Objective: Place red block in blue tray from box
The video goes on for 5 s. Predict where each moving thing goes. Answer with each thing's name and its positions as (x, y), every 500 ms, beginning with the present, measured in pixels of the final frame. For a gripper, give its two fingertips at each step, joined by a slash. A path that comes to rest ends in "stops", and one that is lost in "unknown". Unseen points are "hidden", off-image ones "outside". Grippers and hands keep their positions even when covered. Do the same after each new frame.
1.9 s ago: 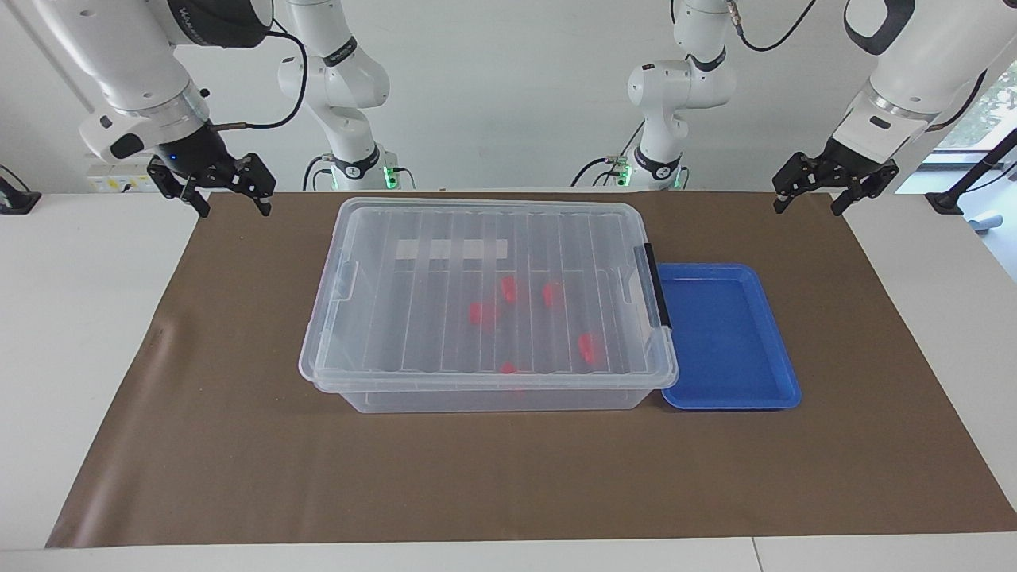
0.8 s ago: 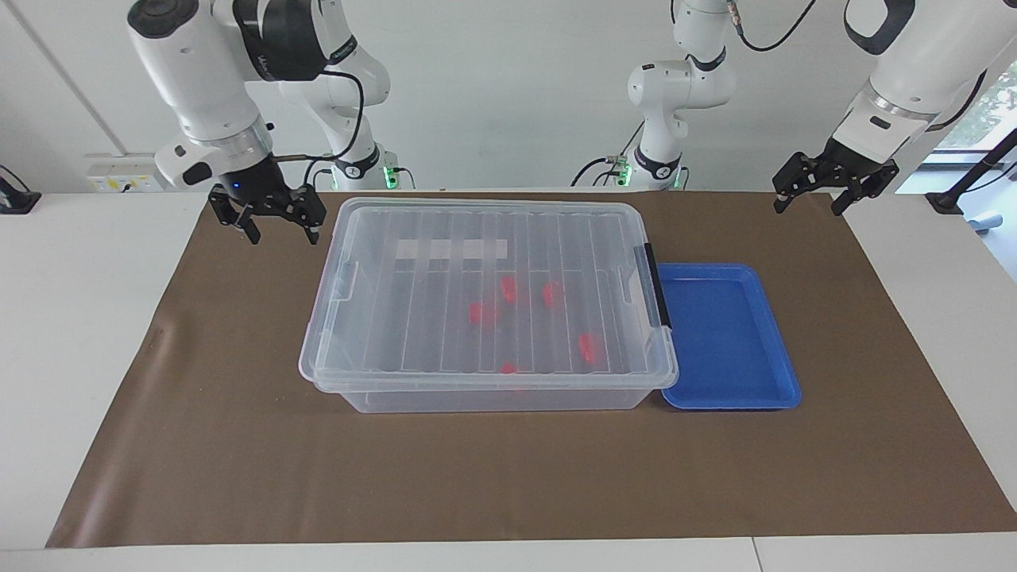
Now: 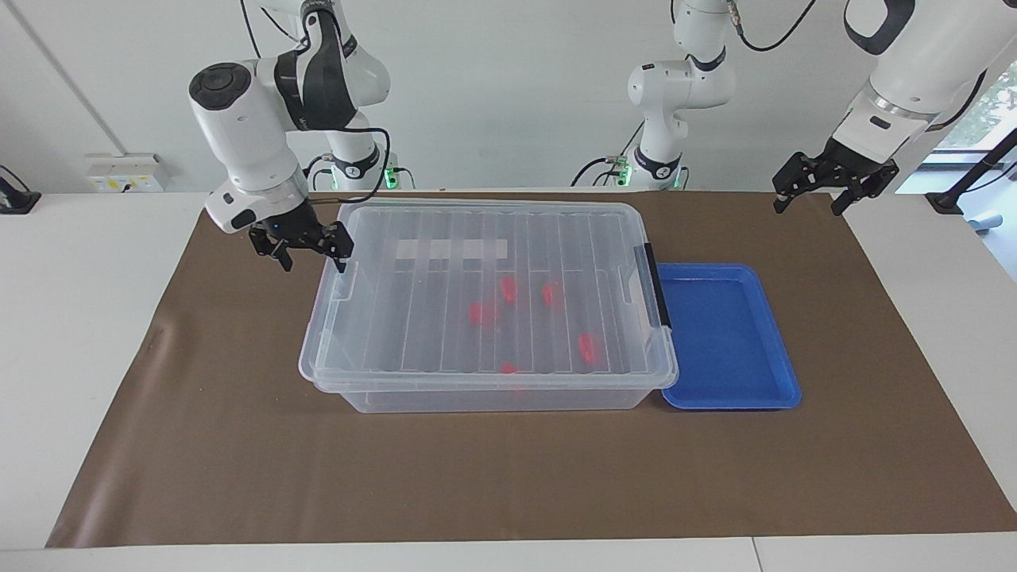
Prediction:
clear plastic box lid: (489, 288) (489, 288) (488, 288) (478, 288) (451, 288) (415, 288) (404, 288) (384, 288) (365, 288) stops
robot's left gripper: (784, 207)/(838, 208) (784, 207)/(838, 208) (783, 207)/(837, 209) (782, 207)/(836, 209) (781, 207)/(835, 209) (765, 207)/(820, 210) (765, 208)/(821, 212) (708, 227)/(763, 231) (628, 264)/(678, 265) (579, 310)/(623, 310) (570, 336)/(612, 334)
robot's right gripper: (291, 267)/(341, 269) (294, 276)/(342, 278) (283, 280)/(331, 282) (262, 282)/(310, 281) (249, 282)/(298, 281) (216, 281)/(265, 278) (205, 280)/(255, 276) (188, 278)/(239, 273) (168, 276)/(220, 269) (165, 276)/(218, 269) (176, 259)/(232, 250)

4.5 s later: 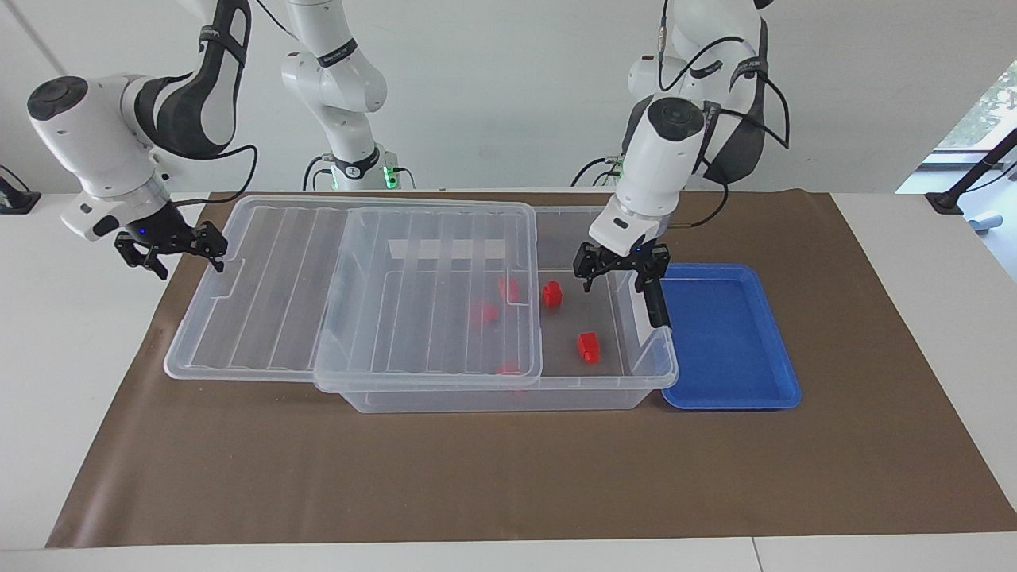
clear plastic box lid: (362, 288) (362, 288) (362, 288) (362, 288) (362, 288) (362, 288) (364, 288) (369, 288) (373, 288) (401, 288) (436, 289)
red block: (588, 346) (586, 347) (585, 348) (583, 350) (601, 325) (652, 287) (718, 296) (718, 317) (718, 338) stops
robot's left gripper: (579, 311)/(623, 310) (570, 337)/(612, 334) (564, 346)/(603, 342) (572, 348)/(587, 345) (586, 319)/(603, 317) (642, 281)/(661, 279) (722, 292)/(740, 293) (719, 321)/(736, 321) (709, 341)/(725, 341) (702, 341)/(736, 341) (720, 309)/(768, 309)
robot's right gripper: (165, 276)/(218, 269) (176, 258)/(233, 249) (210, 208)/(268, 204) (212, 207)/(270, 205) (213, 208)/(271, 206) (211, 221)/(248, 217) (186, 246)/(187, 246) (182, 279)/(182, 279) (203, 287)/(203, 286) (230, 291)/(231, 291) (273, 292)/(273, 292)

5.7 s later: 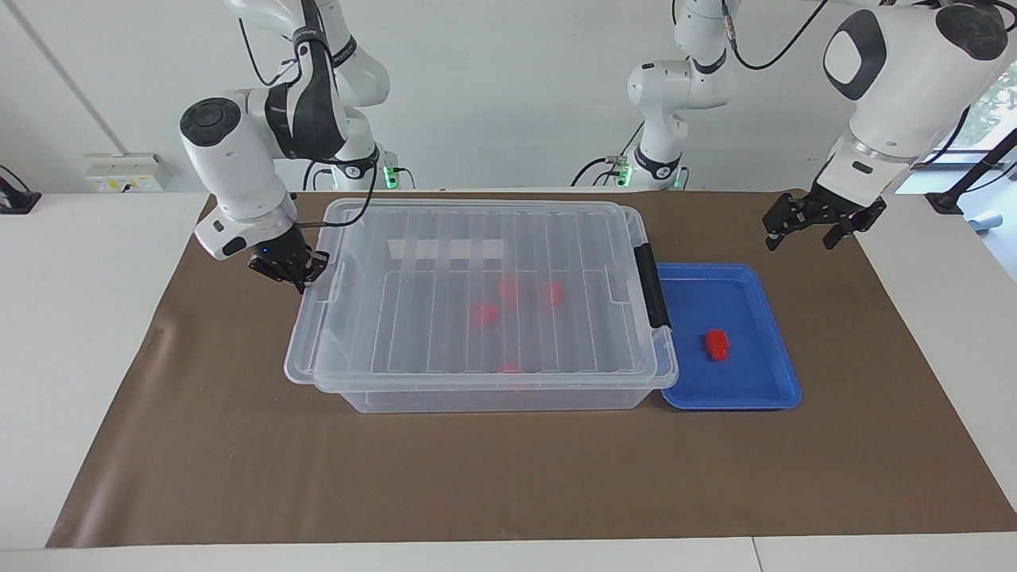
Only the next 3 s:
robot's left gripper: (776, 245)/(829, 243) (792, 224)/(845, 224) stops
robot's right gripper: (305, 291)/(306, 291) (317, 290)/(318, 290) (319, 289)/(319, 289) (302, 262)/(303, 263) (249, 205)/(252, 205) (201, 211)/(248, 213) (193, 211)/(251, 214)

